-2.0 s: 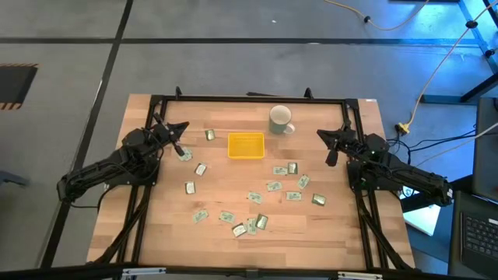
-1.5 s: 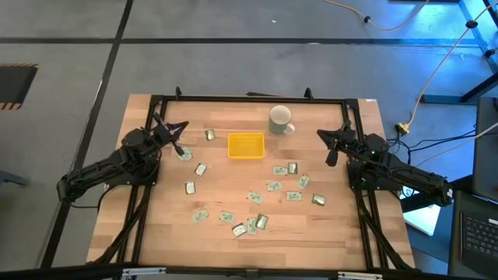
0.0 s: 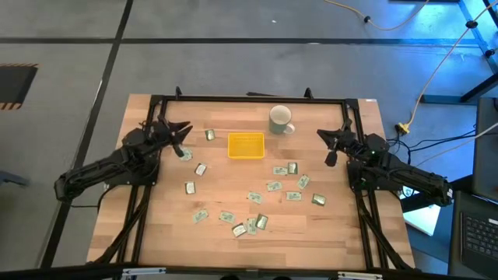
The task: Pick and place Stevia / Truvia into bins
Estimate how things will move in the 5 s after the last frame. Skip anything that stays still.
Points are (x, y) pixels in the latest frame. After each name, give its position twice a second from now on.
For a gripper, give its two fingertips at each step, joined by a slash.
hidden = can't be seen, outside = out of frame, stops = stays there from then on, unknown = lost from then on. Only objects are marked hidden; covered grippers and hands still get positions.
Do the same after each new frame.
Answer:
green sweetener packet: (210, 135) (210, 135) hidden hidden hidden hidden hidden (241, 139) (241, 143) (242, 146) (243, 148)
robot's left gripper: (191, 124)/(193, 127) (201, 123)/(204, 126) (210, 129)/(212, 132) (208, 131)/(211, 134) (208, 133)/(210, 136) (209, 134)/(210, 135) (212, 129)/(212, 130) (241, 135)/(241, 135) (242, 145)/(242, 145) stops

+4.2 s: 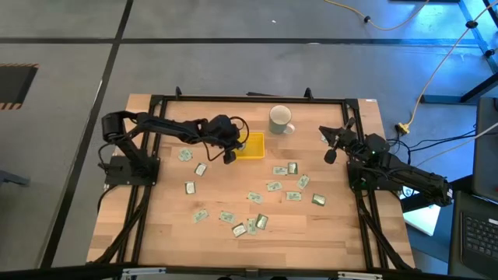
robot's left gripper: (242, 146)/(242, 146) (242, 145)/(242, 146) (243, 140)/(244, 142) (235, 131)/(235, 134) (230, 131)/(230, 134) stops
robot's right gripper: (319, 128)/(320, 127) (319, 128)/(320, 127) (319, 128)/(320, 127) (318, 131)/(318, 130) (304, 138)/(304, 137) (288, 156)/(288, 154) (283, 168)/(283, 166) (275, 170)/(275, 167) stops

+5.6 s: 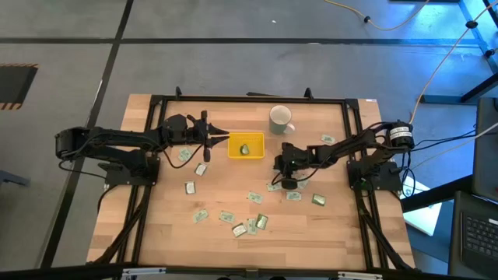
green sweetener packet: (279, 170) hidden hidden (252, 147) (250, 148) (247, 150) stops
green sweetener packet: (293, 168) (293, 168) (293, 168) (293, 168) (293, 168) (293, 168) (293, 168) (293, 168) (293, 168) (292, 167) (279, 161)
robot's right gripper: (273, 168)/(273, 168) (263, 160)/(263, 159) (253, 144)/(253, 143) (248, 145)/(248, 144) (248, 148)/(248, 147) (252, 149)/(252, 145) (288, 161)/(289, 157) (294, 168)/(294, 165) (295, 169)/(295, 166) (294, 167)/(294, 167) (279, 159)/(279, 159)

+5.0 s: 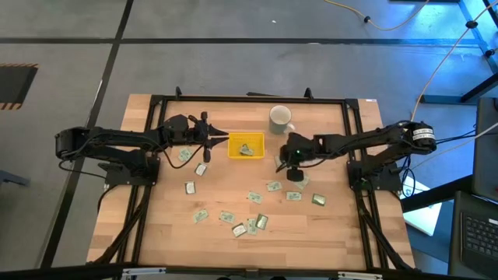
green sweetener packet: (279, 161) (259, 148) (252, 144) (253, 145) (253, 147) (252, 149) stops
robot's right gripper: (279, 159)/(279, 159) (254, 140)/(254, 140) (253, 143)/(253, 143) (254, 144)/(254, 144) (254, 146)/(255, 143) (283, 159)/(284, 156) (306, 172)/(307, 169) (312, 160)/(314, 157) (320, 140)/(323, 138) (322, 138)/(324, 137) (323, 143)/(325, 141)

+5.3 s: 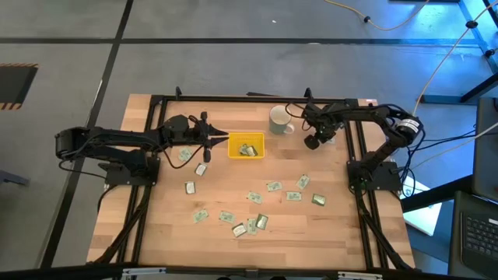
green sweetener packet: (328, 139) hidden hidden (265, 146) (258, 146) (251, 147) (252, 149) (252, 149) (251, 150) stops
robot's left gripper: (229, 135)/(229, 138) (229, 135)/(229, 138) (229, 135)/(229, 138) (229, 135)/(229, 138) (229, 134)/(229, 137) (229, 134)/(229, 137) (229, 134)/(229, 137) (229, 135)/(229, 138) (228, 135)/(229, 140) (226, 142)/(227, 147) (211, 155)/(212, 159)
robot's right gripper: (325, 142)/(325, 142) (318, 151)/(318, 151) (279, 156)/(279, 156) (261, 143)/(261, 143) (255, 144)/(255, 144) (251, 149)/(251, 149) (253, 152)/(253, 151) (252, 151)/(252, 151) (256, 152)/(256, 148) (270, 159)/(270, 155) (276, 152)/(276, 148)

